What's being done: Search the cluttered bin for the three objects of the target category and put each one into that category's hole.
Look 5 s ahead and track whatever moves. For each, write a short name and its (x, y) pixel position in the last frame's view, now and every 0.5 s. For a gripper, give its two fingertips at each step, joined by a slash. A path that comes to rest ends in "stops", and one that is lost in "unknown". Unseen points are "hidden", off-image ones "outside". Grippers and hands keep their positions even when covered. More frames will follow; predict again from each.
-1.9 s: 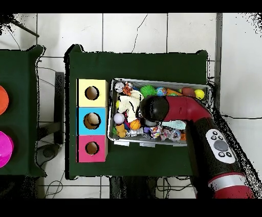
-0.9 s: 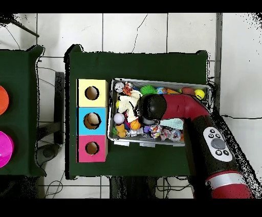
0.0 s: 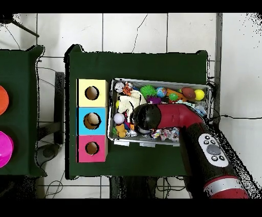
gripper: (137, 119)/(145, 120) (135, 122)/(143, 122) (137, 126)/(144, 126) (143, 127)/(151, 128) (147, 130)/(155, 130) (148, 130)/(156, 130) (146, 131)/(154, 132) (147, 133)/(155, 134) (149, 134)/(157, 134) (153, 134)/(161, 135) (156, 135)/(164, 136)

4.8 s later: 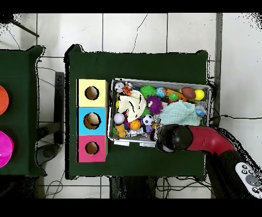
colorful wrapped candy: (156, 132) (158, 132) (159, 132) (160, 132) (161, 132) (163, 130) (165, 128) (166, 126) stops
gripper: (155, 135)/(163, 136) (157, 134)/(165, 135) (156, 134)/(164, 135) (155, 136)/(163, 137) (156, 136)/(163, 136) (158, 131)/(166, 132) (161, 128)/(169, 129) (162, 126)/(170, 127) (162, 124)/(169, 125) (161, 124)/(169, 125) (163, 124)/(167, 125)

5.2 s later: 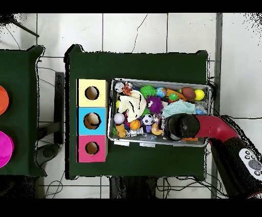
colorful wrapped candy: (165, 125) (164, 124) (164, 124) (164, 124) (164, 122) (164, 121) (158, 119) hidden hidden hidden hidden
gripper: (164, 124)/(164, 124) (163, 124)/(163, 124) (163, 124)/(163, 124) (163, 124)/(163, 124) (166, 124)/(166, 124) (165, 126)/(165, 126) (159, 125)/(159, 125) (153, 126)/(153, 126) (146, 124)/(146, 124) (139, 123)/(139, 123) (131, 120)/(131, 120)

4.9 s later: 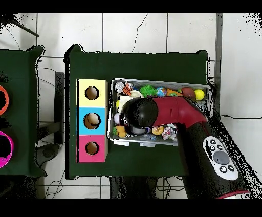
gripper: (135, 121)/(135, 121) (125, 121)/(125, 121) (117, 123)/(117, 123) (110, 124)/(110, 124) (103, 125)/(103, 125) (97, 126)/(97, 126) (97, 125)/(97, 125) (101, 125)/(101, 125) (104, 132)/(104, 132) (99, 133)/(99, 133) (94, 132)/(94, 132)

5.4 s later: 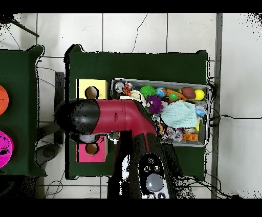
gripper: (95, 130)/(95, 130) (97, 128)/(97, 128) (97, 121)/(97, 121) (96, 114)/(96, 114) (95, 104)/(95, 104) (96, 97)/(96, 97) (95, 98)/(95, 98) (94, 100)/(94, 100) (91, 95)/(91, 95) (92, 91)/(92, 91) (94, 94)/(94, 94)

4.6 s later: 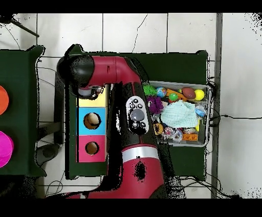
colorful wrapped candy: (98, 89) (99, 91) hidden hidden hidden (96, 96) (95, 96) (96, 96) (96, 95) hidden hidden
gripper: (92, 91)/(92, 91) (94, 94)/(94, 94) (97, 93)/(97, 93) (98, 93)/(98, 93) (95, 94)/(95, 94) (91, 99)/(91, 99) (91, 99)/(91, 99) (91, 98)/(91, 98) (94, 96)/(94, 96) (95, 95)/(95, 95) (95, 98)/(95, 98)

